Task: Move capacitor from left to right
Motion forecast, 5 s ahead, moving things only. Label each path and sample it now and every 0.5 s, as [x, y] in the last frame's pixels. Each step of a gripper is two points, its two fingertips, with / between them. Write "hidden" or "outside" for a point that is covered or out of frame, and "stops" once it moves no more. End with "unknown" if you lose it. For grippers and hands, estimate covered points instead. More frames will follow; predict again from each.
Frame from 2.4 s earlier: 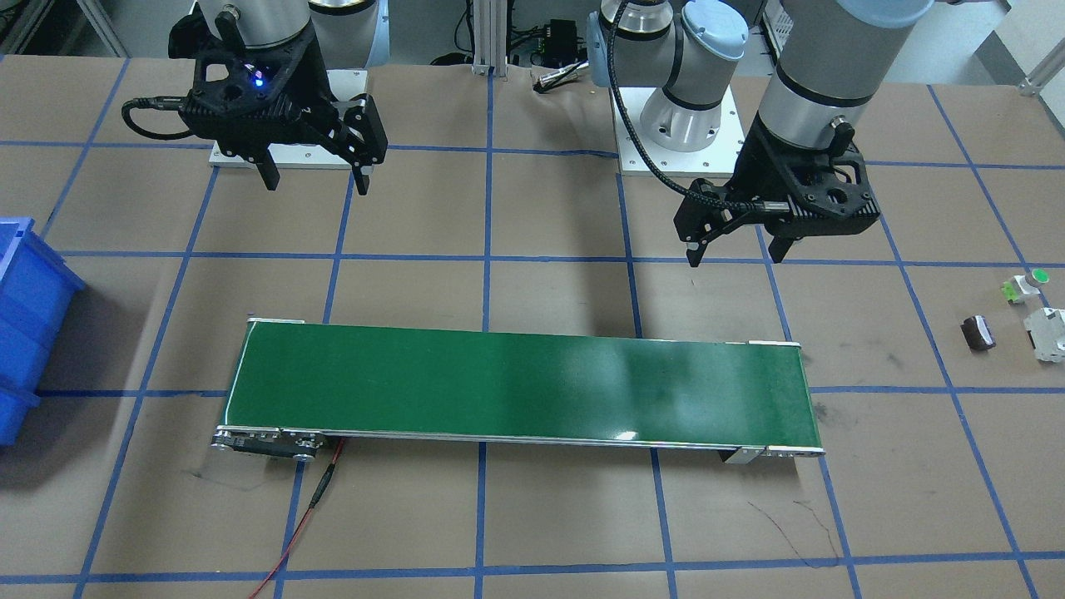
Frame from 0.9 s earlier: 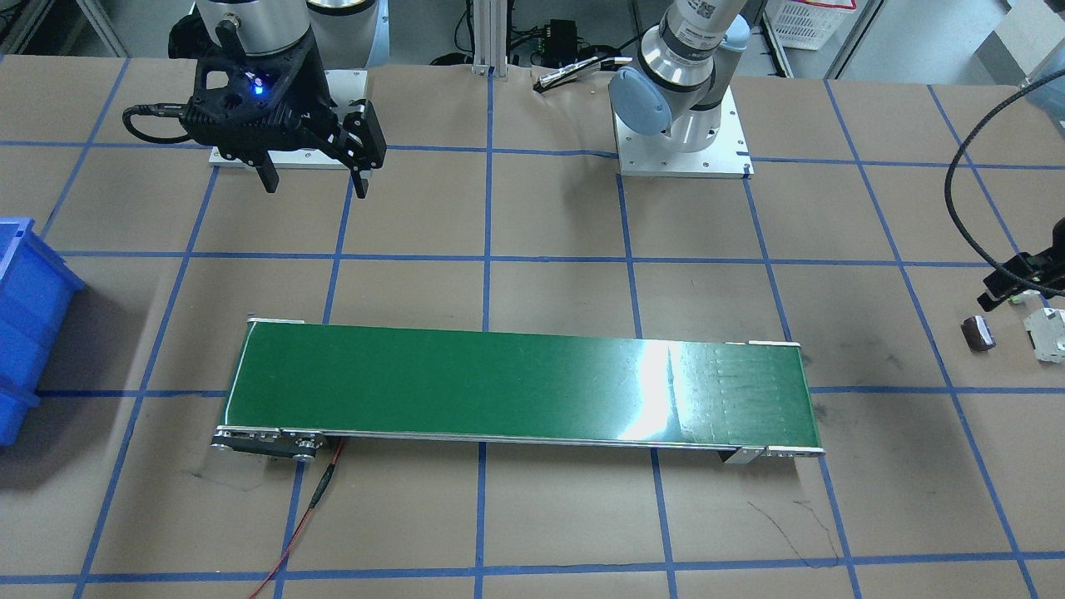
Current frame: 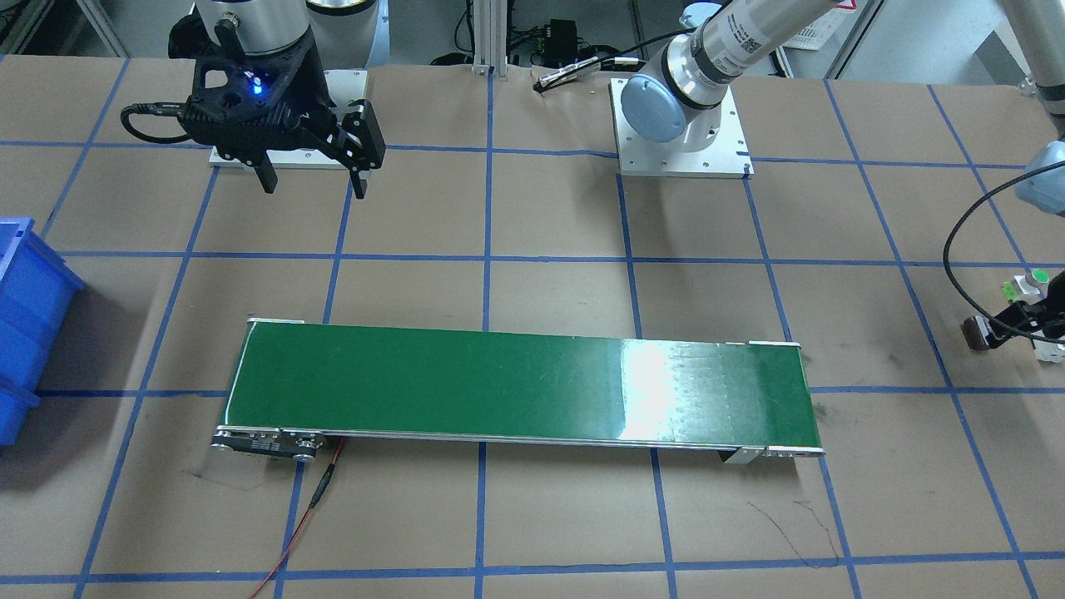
dark cylindrical capacitor: [978, 333] [978, 333] [978, 333] [983, 331] [1001, 324] [989, 329] [904, 364] [863, 390] [823, 416] [793, 425] [770, 420]
robot's left gripper: [1043, 338]/[991, 344] [1031, 347]/[979, 351] [1014, 345]/[962, 341] [992, 343]/[965, 341] [1007, 322]/[987, 320] [1013, 334]/[986, 333] [910, 369]/[884, 370] [843, 383]/[820, 383] [815, 422]/[793, 423] [806, 430]/[784, 432] [803, 384]/[755, 393]
robot's right gripper: [359, 196]/[277, 190] [359, 197]/[277, 191] [358, 197]/[277, 191] [351, 196]/[269, 188] [346, 196]/[261, 194] [357, 220]/[273, 221] [363, 270]/[282, 272] [376, 326]/[302, 329] [381, 361]/[309, 364] [384, 367]/[314, 369] [385, 371]/[315, 374]

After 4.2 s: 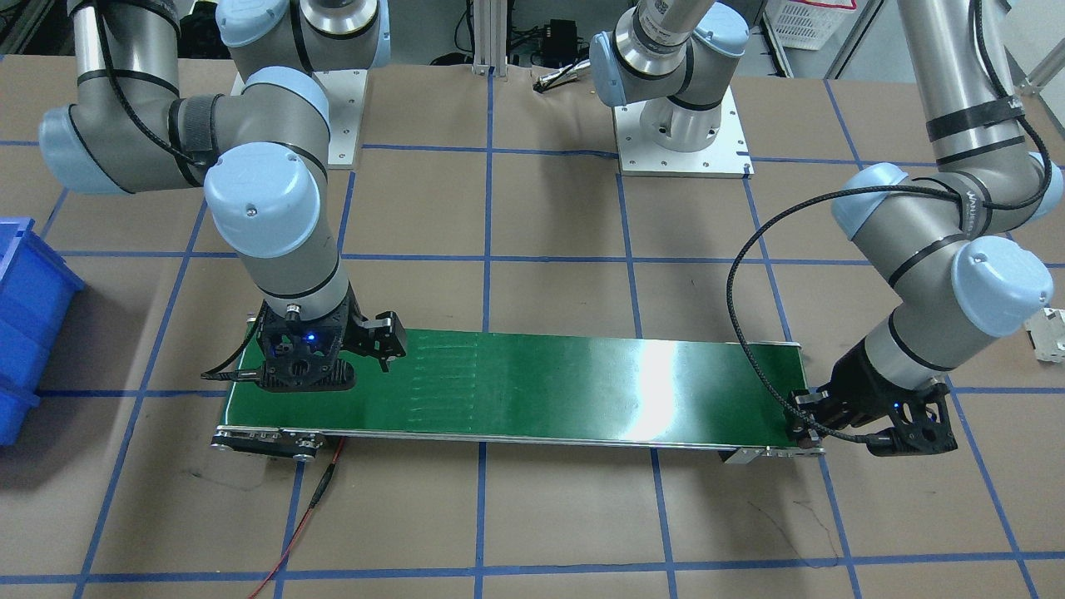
dark cylindrical capacitor: [805, 428] [783, 423] [760, 418] [722, 428] [691, 423] [661, 421] [629, 421] [599, 420] [569, 418] [537, 417] [504, 415]
robot's left gripper: [810, 433]/[789, 434] [797, 410]/[770, 414] [808, 354]/[753, 366] [823, 294]/[763, 307] [842, 276]/[785, 291] [868, 262]/[810, 278] [875, 249]/[813, 264] [849, 261]/[781, 265] [851, 283]/[780, 287] [869, 295]/[798, 305] [905, 286]/[830, 303]
robot's right gripper: [383, 364]/[311, 367] [385, 369]/[315, 371] [385, 371]/[315, 374] [385, 370]/[315, 373] [388, 372]/[319, 377] [409, 376]/[342, 390] [420, 375]/[355, 394] [423, 375]/[358, 394] [419, 381]/[356, 400] stops

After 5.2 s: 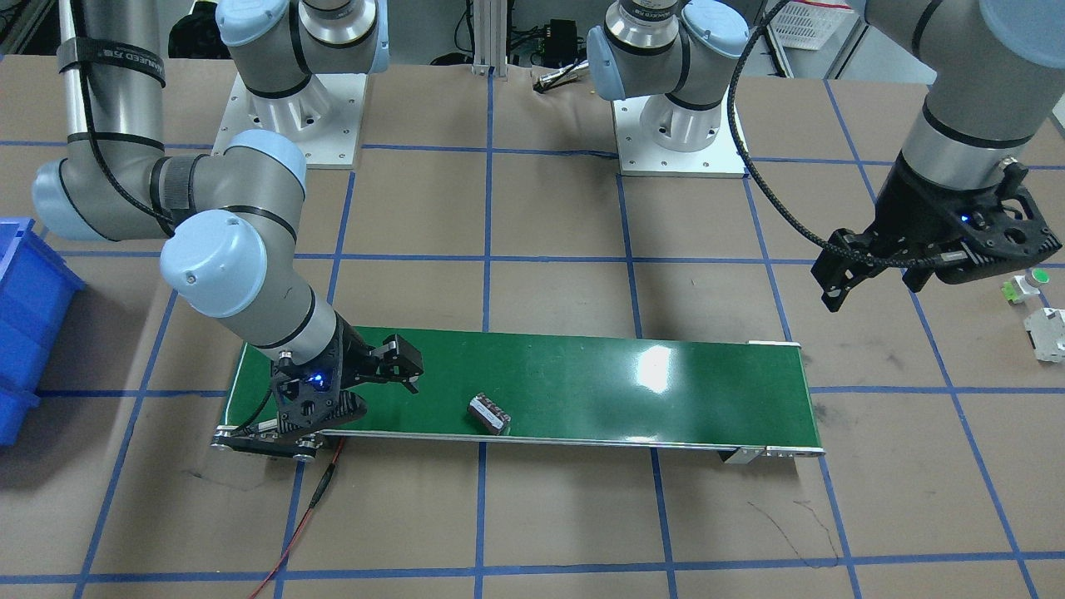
dark cylindrical capacitor: [489, 414] [457, 412] [426, 411] [397, 411] [376, 411] hidden hidden hidden hidden hidden hidden
robot's left gripper: [905, 288]/[830, 306] [905, 288]/[832, 308] [905, 288]/[832, 309] [901, 291]/[829, 311] [901, 291]/[829, 311] [901, 290]/[829, 310] [899, 290]/[826, 309] [893, 290]/[819, 308] [890, 291]/[816, 308] [889, 291]/[815, 309] [874, 298]/[801, 314]
robot's right gripper: [412, 386]/[349, 405] [414, 388]/[351, 408] [418, 384]/[357, 408] [409, 383]/[352, 409] [379, 394]/[351, 407] [323, 394]/[299, 403] [82, 353]/[52, 359] outside outside outside outside

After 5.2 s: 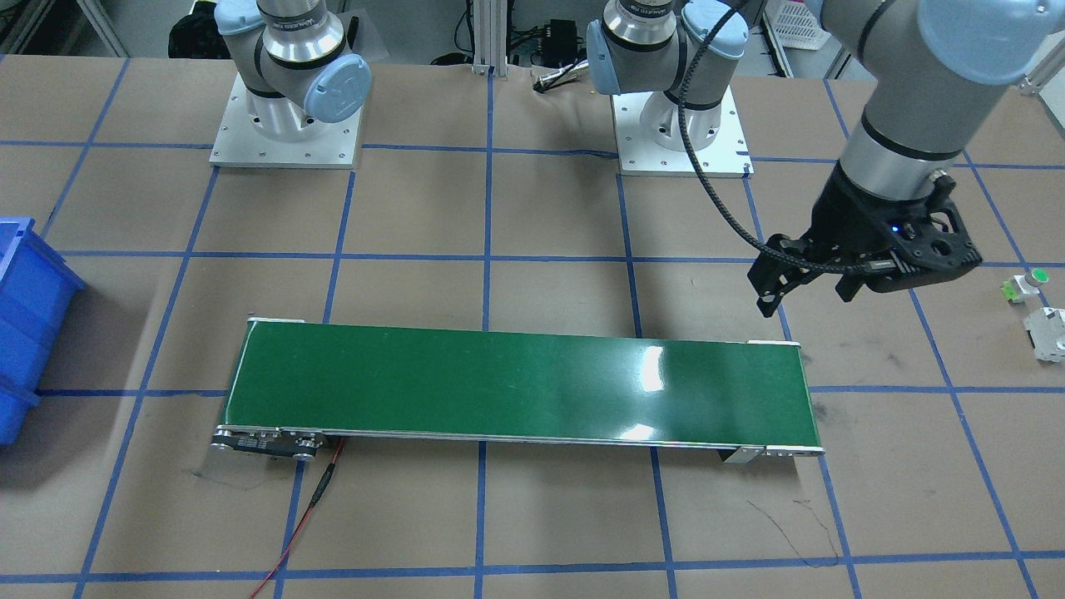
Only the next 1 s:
robot's left gripper: [838, 298]/[766, 312] [796, 290]/[723, 302] [795, 290]/[721, 302]
robot's right gripper: outside [111, 189]/[12, 208] [276, 156]/[185, 168]

